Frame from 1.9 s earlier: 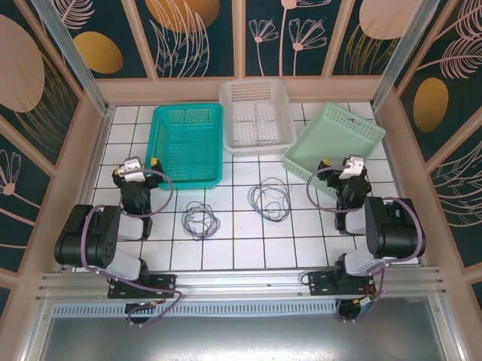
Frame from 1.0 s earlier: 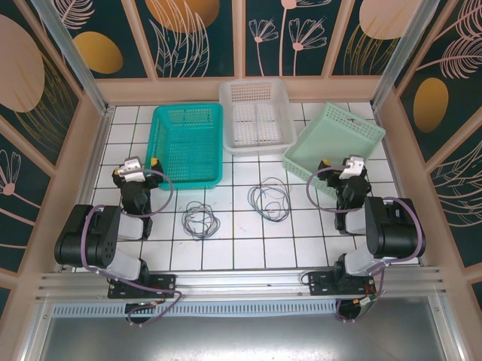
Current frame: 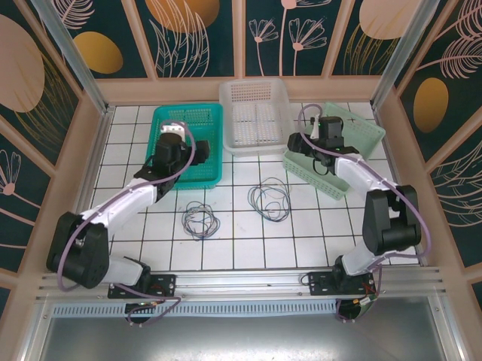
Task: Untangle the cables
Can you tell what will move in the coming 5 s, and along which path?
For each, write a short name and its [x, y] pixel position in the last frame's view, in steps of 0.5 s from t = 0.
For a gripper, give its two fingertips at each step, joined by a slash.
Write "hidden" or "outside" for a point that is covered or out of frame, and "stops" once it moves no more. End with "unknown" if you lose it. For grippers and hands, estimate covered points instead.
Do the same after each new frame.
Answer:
teal plastic basket: [185, 146] [185, 146] [182, 146] [173, 143] [169, 141] stops
light green plastic basket: [334, 150] [334, 150] [334, 150] [349, 166] [352, 168] [348, 157] [344, 147] stops
robot's left gripper: [177, 143]/[202, 142] [206, 154]/[226, 157] [208, 163]/[220, 165] [197, 156]/[207, 156] [194, 155]/[206, 155] [192, 154]/[206, 154] [192, 153]/[206, 153] [195, 152]/[210, 152] [194, 151]/[213, 151] [206, 155]/[225, 157] [208, 155]/[227, 157]
robot's right gripper: [292, 141]/[308, 144] [285, 142]/[300, 146] [280, 158]/[296, 160] [294, 171]/[305, 171] [299, 160]/[317, 164] [305, 151]/[319, 155] [306, 155]/[308, 155] [303, 152]/[316, 152] [279, 161]/[293, 158] [271, 187]/[284, 182] [270, 185]/[283, 180]

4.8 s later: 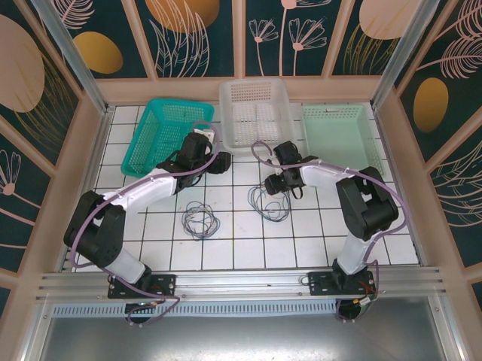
dark thin cable: [270, 199] [270, 199] [269, 199] [267, 199] [266, 197] [265, 192] [261, 176] [259, 167] [254, 146] [250, 123] [247, 106]
blue thin cable: [268, 203] [268, 203] [267, 204] [265, 204] [263, 204] [260, 202] [254, 193] stops
white thin cable: [271, 202] [270, 203] [269, 203] [268, 204] [267, 204] [266, 201] [262, 194] [263, 191] stops
robot's left gripper: [208, 155]/[226, 157] [209, 155]/[227, 157] [210, 155]/[228, 158] [231, 165]/[246, 172] [245, 165]/[258, 173] [256, 163]/[256, 163] [258, 146]/[258, 146] [252, 137]/[252, 137] [240, 93]/[240, 93] [223, 47]/[223, 47] [215, 9]/[215, 9]
robot's right gripper: [271, 188]/[284, 183] [270, 182]/[281, 178] [276, 180]/[276, 180] [272, 168]/[273, 168] [273, 173]/[273, 173] [268, 174]/[277, 170] [265, 186]/[279, 183] [270, 188]/[284, 187] stops

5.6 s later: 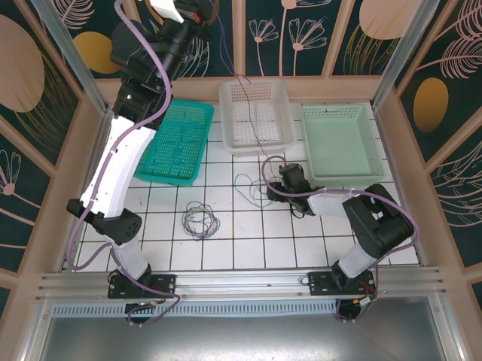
dark thin cable: [242, 87] [243, 90] [244, 113] [247, 117] [244, 120] [238, 131] [239, 140] [254, 153] [261, 161] [260, 158] [259, 156]
white thin cable: [266, 189] [266, 189] [266, 189] [267, 189] [267, 189] [269, 187] [271, 186] [271, 191] [269, 199] [269, 204] [269, 205]
robot's left gripper: outside outside [211, 29]/[212, 29] [216, 41]/[217, 41] [210, 46]/[211, 47] [210, 55]/[211, 55] [209, 77]/[217, 78] [204, 100]/[231, 105] [204, 118]/[231, 127] [234, 168]/[249, 178] [254, 188]/[267, 199]
robot's right gripper: [272, 189]/[285, 189] [271, 189]/[285, 189] [270, 178]/[289, 177] [263, 180]/[284, 173] [271, 178]/[293, 173] [275, 170]/[276, 170] [278, 141]/[278, 141] [283, 140]/[283, 140] [280, 142]/[280, 142] [282, 138]/[282, 138] [284, 133]/[284, 133]

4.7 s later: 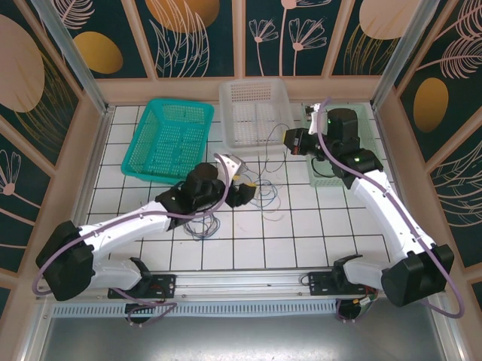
dark thin cable: [259, 156] [258, 155] [261, 152] [267, 142] [278, 126] [276, 101] [277, 90] [278, 87] [280, 84] [284, 80] [280, 89]
robot's left gripper: [241, 175]/[255, 185] [253, 184]/[267, 194] [265, 177]/[273, 183] [269, 187]/[269, 187] [262, 186]/[272, 193] [244, 175]/[267, 189] [240, 148]/[265, 165] [245, 141]/[266, 160] [246, 131]/[264, 149] [253, 138]/[255, 141] [229, 120]/[232, 122]
robot's right gripper: [284, 135]/[284, 135] [284, 133]/[284, 133] [284, 133]/[285, 133] [294, 102]/[294, 102] [291, 83]/[291, 83] [306, 32]/[306, 32] [303, 28]/[303, 28] [302, 24]/[302, 24] [299, 26]/[299, 26] [309, 22]/[309, 22] [317, 31]/[317, 31]

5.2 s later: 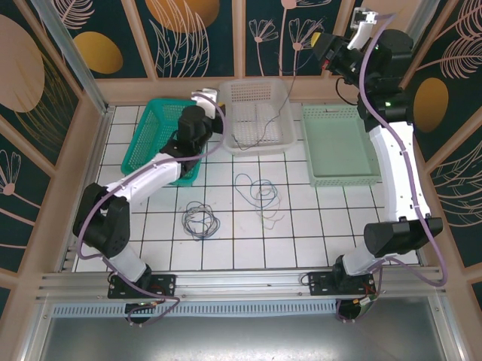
dark thin cable: [276, 97] [273, 107] [255, 120] [257, 126] [260, 127] stops
white thin cable: [269, 209] [269, 209] [269, 209] [269, 209] [269, 209] [269, 209] [269, 209] [269, 209] [271, 208] [271, 201] [272, 176]
robot's left gripper: [218, 103]/[221, 104] [227, 101]/[231, 101] [212, 122]/[223, 123] [209, 141]/[220, 142] [218, 149]/[227, 150] [232, 164]/[244, 168] [253, 189]/[262, 196] [259, 193]/[266, 199] [262, 194]/[264, 195] [265, 190]/[265, 190] [263, 155]/[263, 155]
robot's right gripper: [315, 36]/[315, 36] [292, 49]/[292, 49] [266, 88]/[267, 88] [267, 113]/[267, 113] [265, 110]/[280, 114] [272, 139]/[287, 140] [294, 160]/[309, 164] [300, 162]/[315, 166] [300, 165]/[315, 169] [301, 168]/[315, 173] [297, 172]/[311, 174]

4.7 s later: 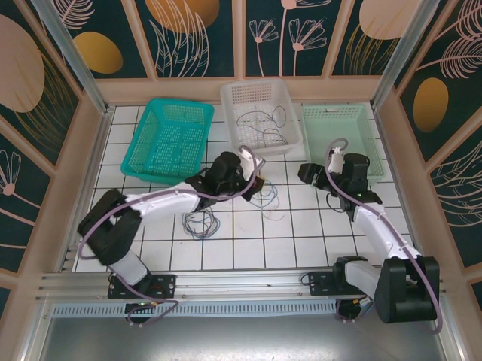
white thin cable: [271, 197] [273, 162] [275, 152] [276, 144] [276, 147] [271, 149] [269, 151] [270, 153] [267, 151] [249, 144] [218, 123]
robot's left gripper: [264, 181]/[264, 181] [262, 152]/[262, 152] [264, 143]/[264, 143] [266, 135]/[266, 135] [268, 139]/[268, 139] [260, 139]/[260, 139] [257, 144]/[257, 144] [262, 147]/[262, 147] [259, 144]/[259, 144] [239, 134]/[239, 134] [205, 110]/[205, 110]
robot's right gripper: [300, 168]/[314, 172] [289, 173]/[304, 172] [283, 174]/[297, 170] [274, 174]/[288, 168] [269, 171]/[281, 167] [280, 168]/[284, 167] [286, 167]/[293, 166] [270, 159]/[286, 156] [280, 151]/[285, 151] [308, 146]/[315, 146] [288, 156]/[299, 156]

